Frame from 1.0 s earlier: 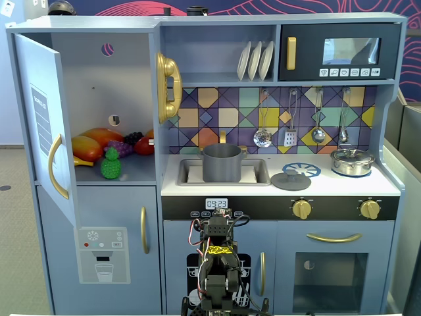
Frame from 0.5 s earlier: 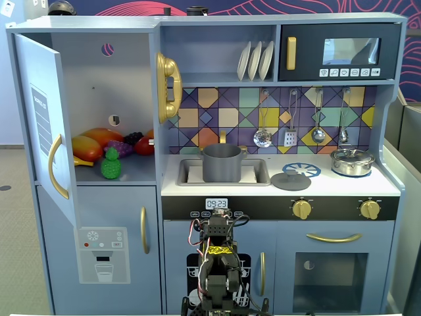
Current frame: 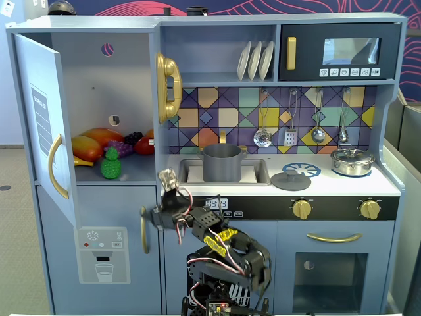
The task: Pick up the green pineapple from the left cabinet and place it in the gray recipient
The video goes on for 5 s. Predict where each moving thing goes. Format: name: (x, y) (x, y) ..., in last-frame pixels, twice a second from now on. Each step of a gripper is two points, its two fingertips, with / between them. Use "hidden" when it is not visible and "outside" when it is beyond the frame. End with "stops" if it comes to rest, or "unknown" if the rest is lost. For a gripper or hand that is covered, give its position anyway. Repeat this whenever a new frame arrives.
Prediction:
green toy pineapple: (111, 165) (111, 165) (111, 165) (111, 165) (110, 165) (107, 164) (103, 161) (143, 139) (201, 111) hidden hidden
black robot gripper: (140, 214)/(144, 212) (119, 183)/(144, 175) (105, 179)/(135, 169) (99, 174)/(126, 165) (94, 174)/(119, 166) (93, 170)/(113, 164) (90, 168)/(110, 162) (131, 147)/(152, 139) (190, 113)/(210, 112) (205, 129)/(222, 129) (211, 136)/(232, 136)

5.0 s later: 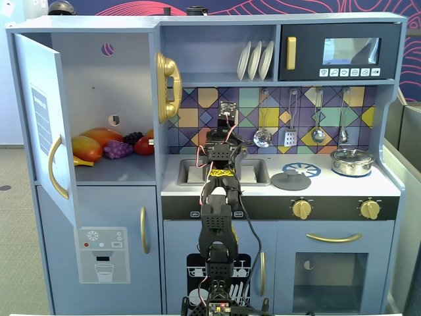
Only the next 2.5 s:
black robot gripper: (211, 136)/(232, 136) (209, 145)/(234, 144) (207, 180)/(223, 179) (213, 222)/(217, 222) (217, 219)/(220, 219) (217, 219)/(220, 219)

